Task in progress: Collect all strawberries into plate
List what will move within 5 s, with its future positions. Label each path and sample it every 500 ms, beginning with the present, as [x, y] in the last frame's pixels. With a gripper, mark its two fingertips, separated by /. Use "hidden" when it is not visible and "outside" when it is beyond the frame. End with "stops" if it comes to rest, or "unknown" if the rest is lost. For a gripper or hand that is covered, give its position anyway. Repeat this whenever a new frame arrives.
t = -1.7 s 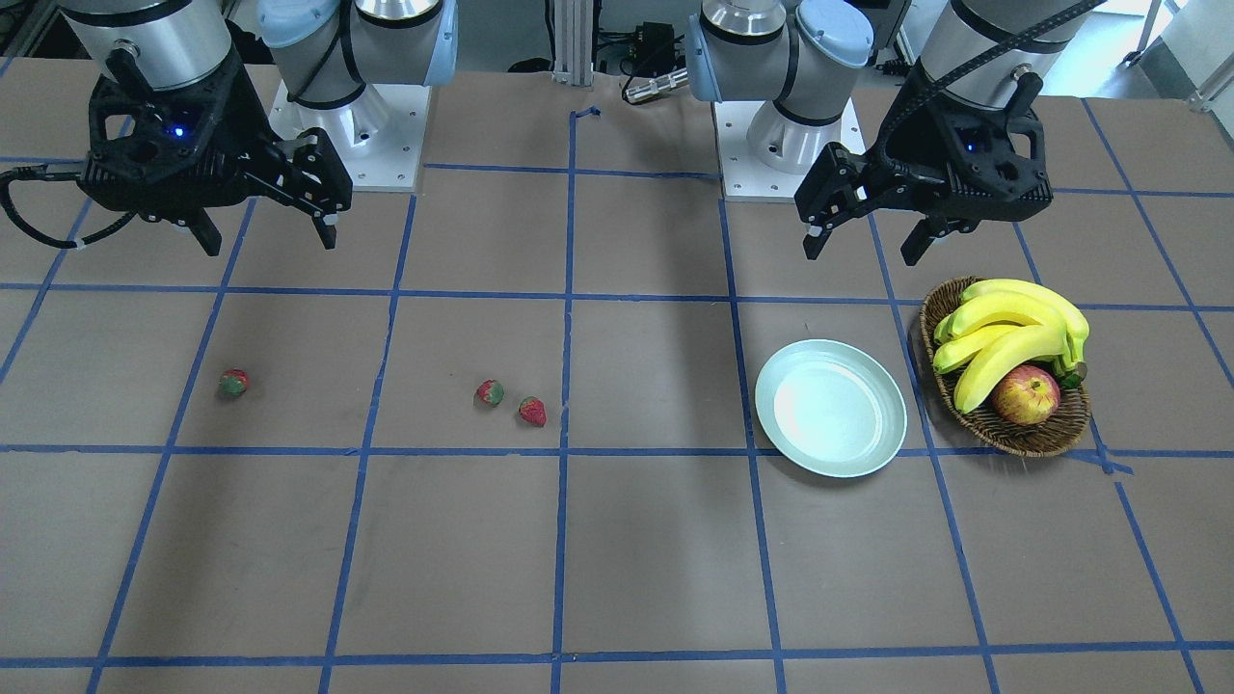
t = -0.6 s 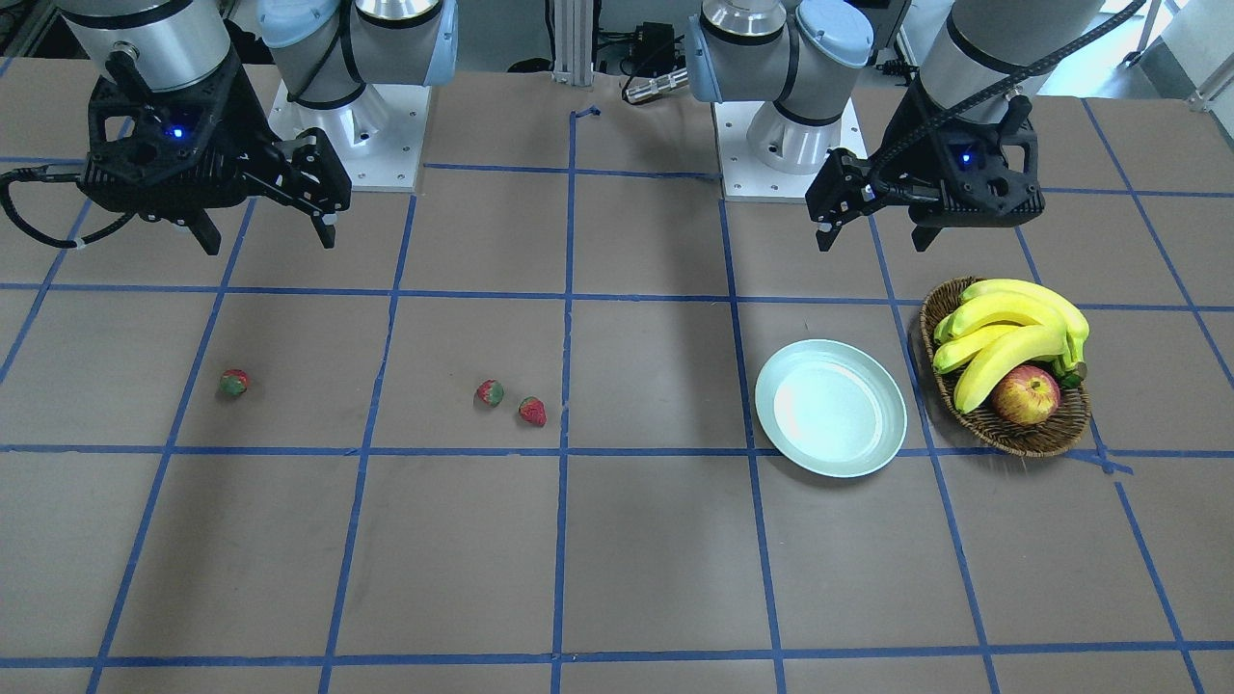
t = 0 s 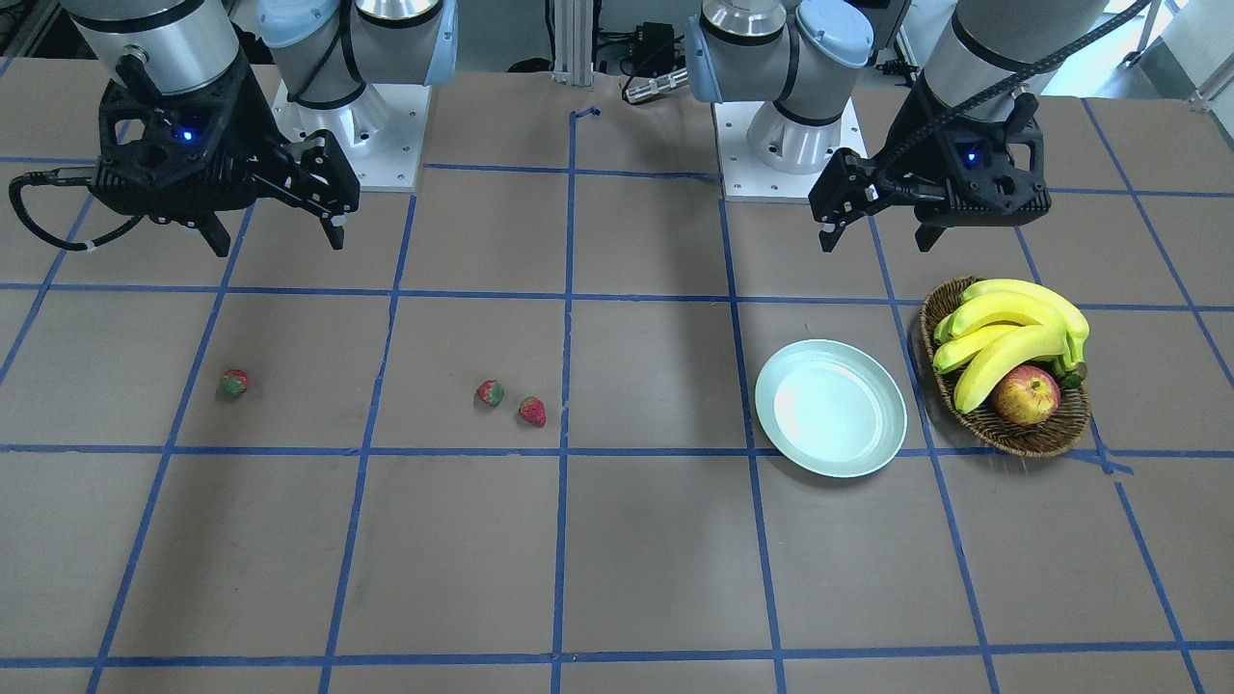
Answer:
red strawberry: [532, 411] hidden hidden hidden hidden hidden hidden hidden [640, 409] stops
robot's right gripper: [336, 244]/[231, 250] [435, 325]/[341, 328] [530, 383]/[453, 384] [566, 402]/[498, 405] [562, 406]/[511, 408] [552, 409]/[529, 410] [633, 391]/[609, 392] [672, 378]/[648, 376] [673, 379]/[613, 377] [548, 376]/[482, 368] [500, 385]/[443, 377]

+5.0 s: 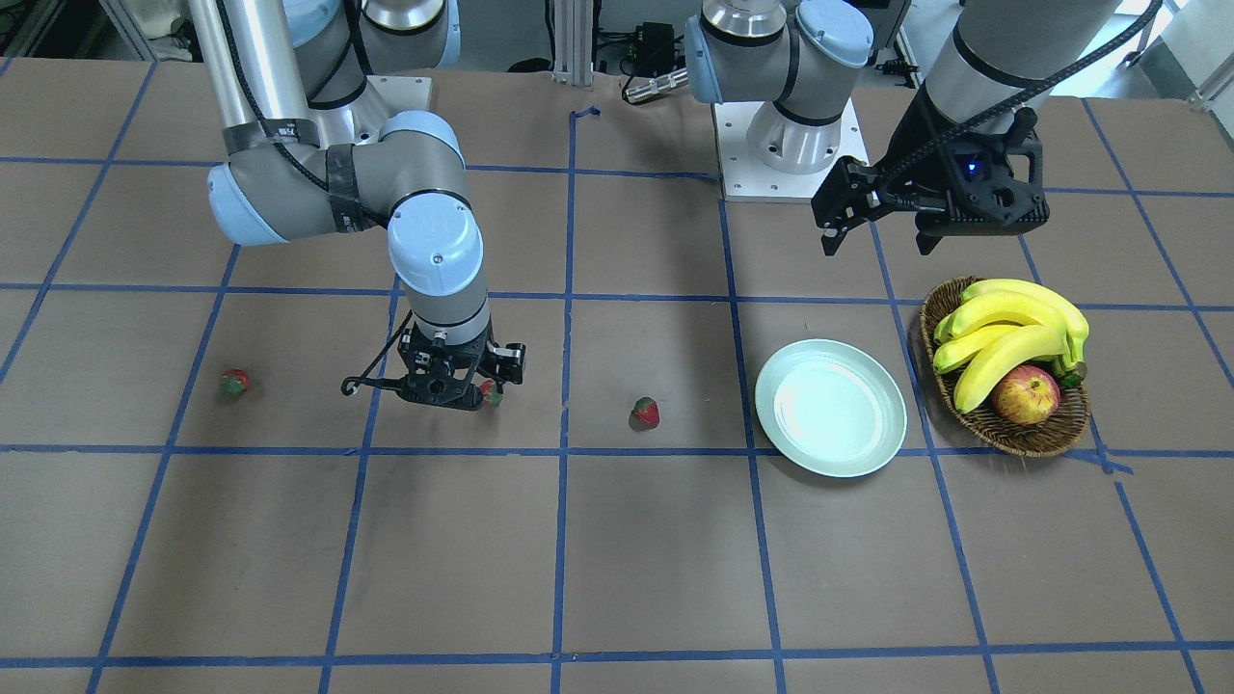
red strawberry: [490, 393] [490, 393] [490, 393] [563, 380] [614, 379] [636, 384] stops
red strawberry: [233, 384] [233, 384] [233, 384] [233, 384] [233, 384] [233, 384] [233, 384] [233, 384] [237, 384] [252, 384] [268, 384]
robot's right gripper: [500, 385]/[443, 377] [510, 390]/[460, 384] [500, 392]/[477, 389] [567, 384]/[545, 381] [646, 370]/[624, 368] [652, 370]/[596, 366] [492, 380]/[422, 374] [294, 378]/[222, 371] [268, 386]/[201, 384] [258, 374]/[224, 374] [263, 372]/[243, 371]

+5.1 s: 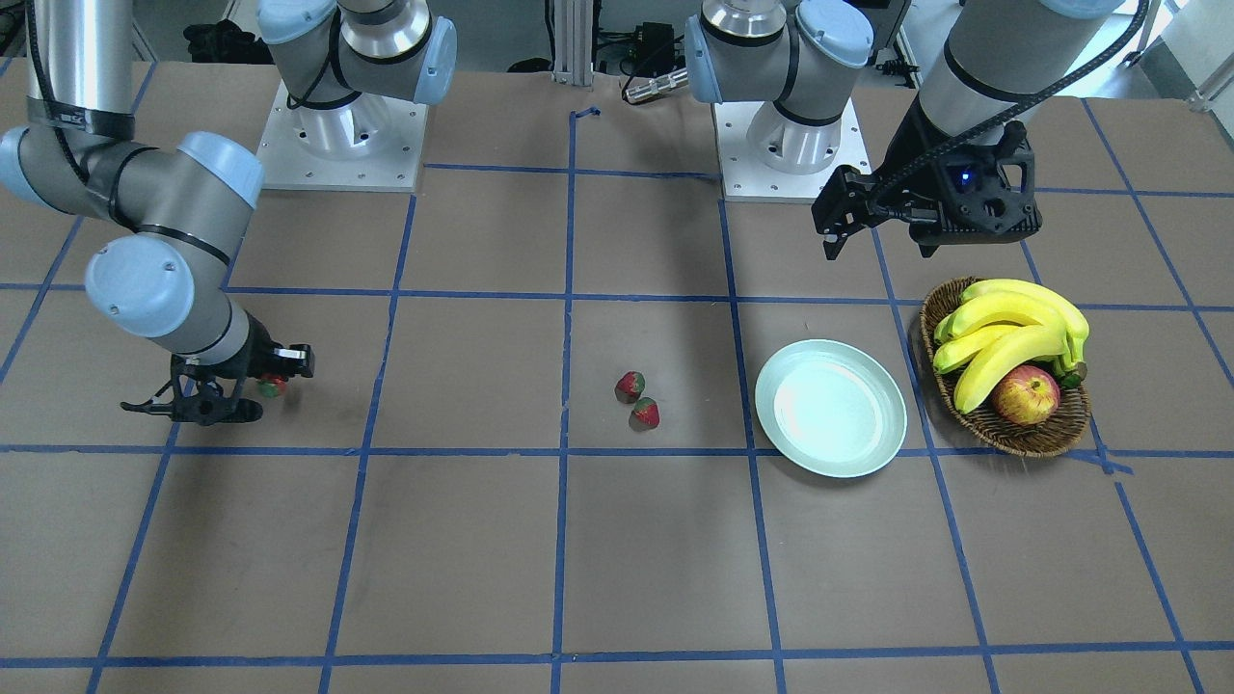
red strawberry: [272, 384] [455, 371] [580, 366] [589, 376] stops
robot's left gripper: [917, 251]/[832, 254] [918, 251]/[832, 254] [918, 251]/[832, 254] [918, 251]/[833, 254] [928, 249]/[842, 254] [934, 251]/[847, 258] [902, 307]/[821, 314] [813, 365]/[745, 382] [738, 377]/[681, 403] [710, 401]/[660, 432] [689, 405]/[641, 438]
robot's right gripper: [291, 375]/[272, 375] [496, 366]/[478, 364] [612, 356]/[595, 356] [631, 360]/[585, 359] [595, 374]/[526, 372] [430, 363]/[342, 360] [327, 283]/[224, 277] [328, 245]/[222, 240] stops

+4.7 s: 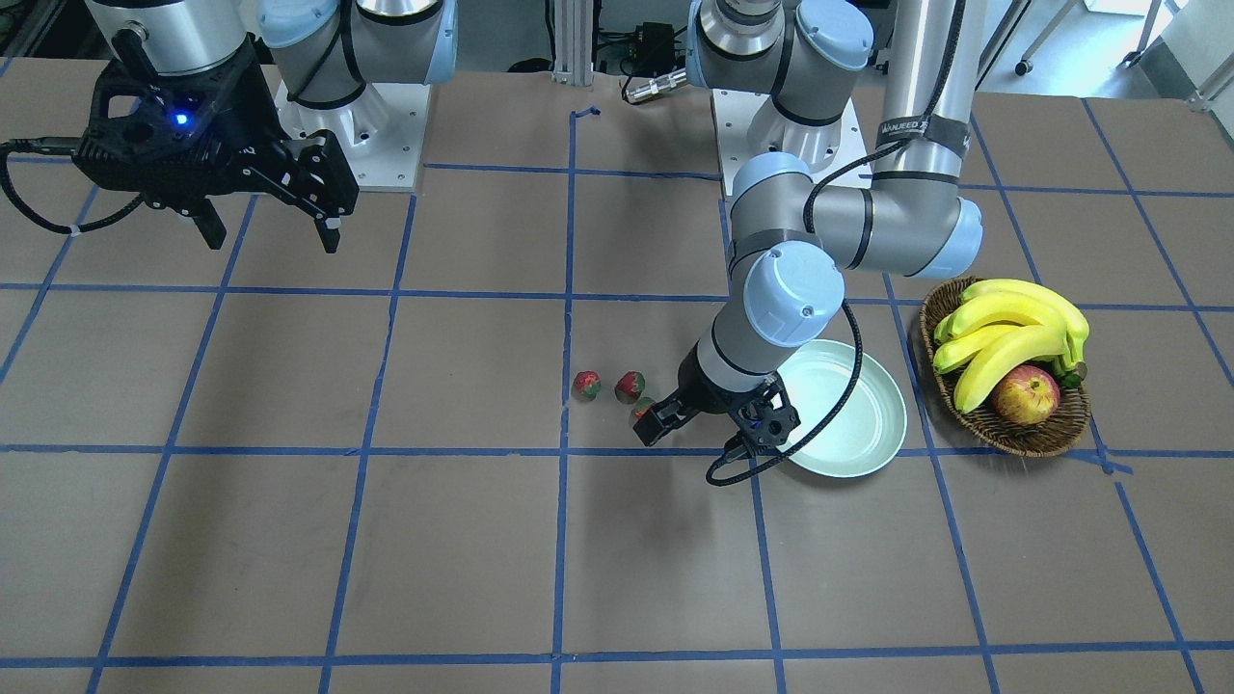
robot's left gripper: [698, 404]/[649, 437] [684, 405]/[636, 438] [677, 406]/[634, 436] [672, 404]/[636, 430] [660, 405]/[634, 423] [655, 412]/[638, 424] [700, 431]/[680, 441] [798, 422]/[776, 429] [849, 398]/[828, 400] [872, 404]/[849, 405] [891, 405]/[835, 410]

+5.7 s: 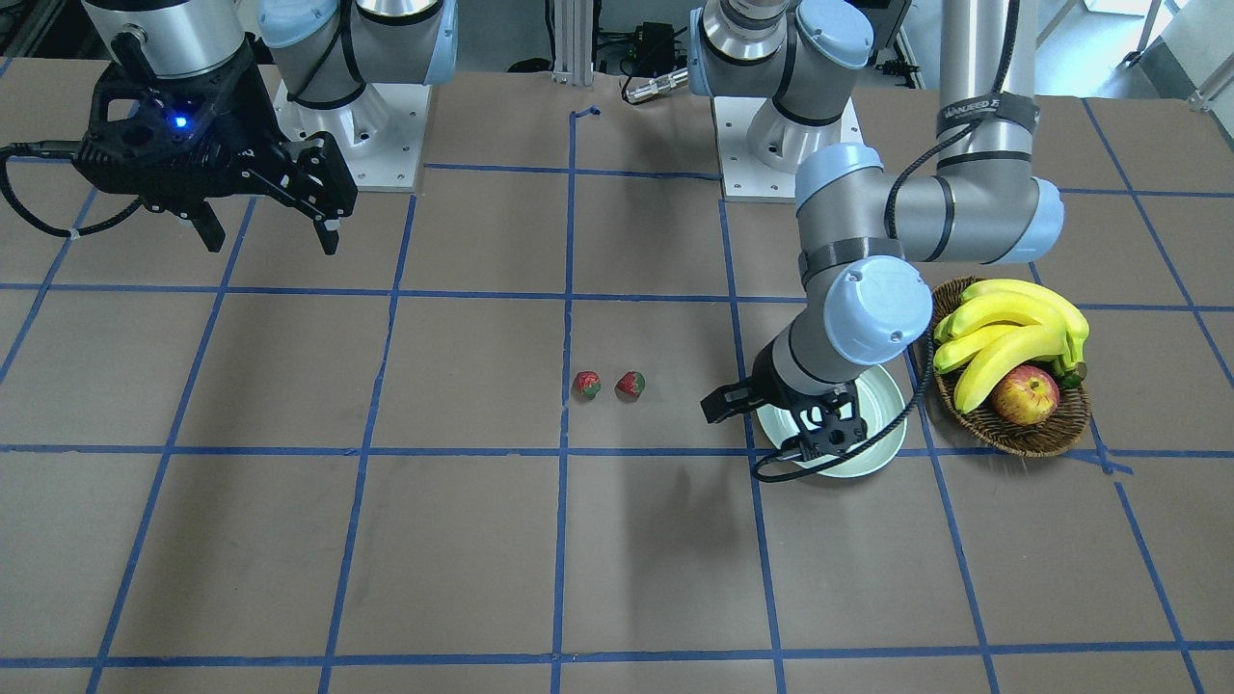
red strawberry: [630, 387] [630, 387] [632, 387] [636, 386] [639, 386] hidden hidden hidden hidden [874, 415] [875, 416]
robot's left gripper: [781, 392]/[720, 414] [708, 371]/[646, 388] [691, 378]/[630, 390] [681, 375]/[621, 385] [665, 379]/[632, 384] [664, 388]/[641, 392] [758, 406]/[735, 409] [867, 404]/[843, 403] [882, 397]/[835, 394] [841, 401]/[774, 408] [707, 382]/[644, 403]

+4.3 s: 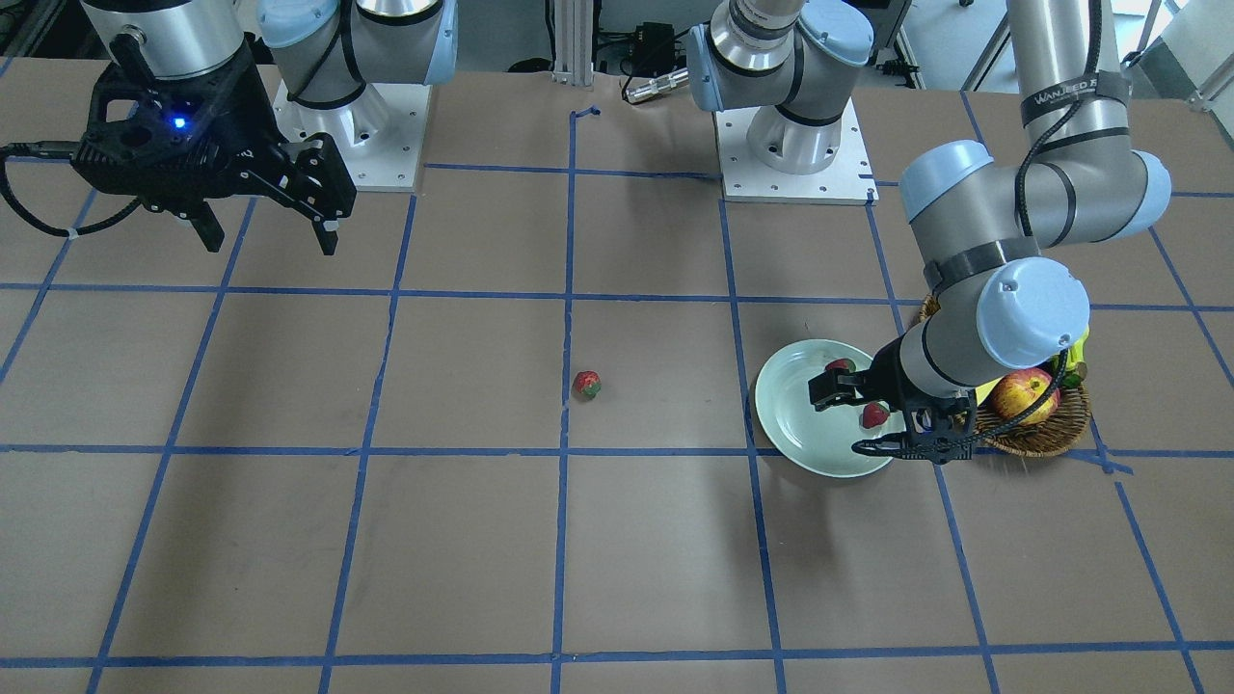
robot's left gripper: [880, 402]/[813, 403] [759, 387]/[695, 405] [642, 372]/[582, 398] [604, 363]/[549, 392] [598, 358]/[551, 383] [577, 375]/[575, 376] [596, 389]/[593, 391] [612, 380]/[565, 389] [654, 396]/[589, 392] [640, 395]/[578, 390] [629, 396]/[579, 392]

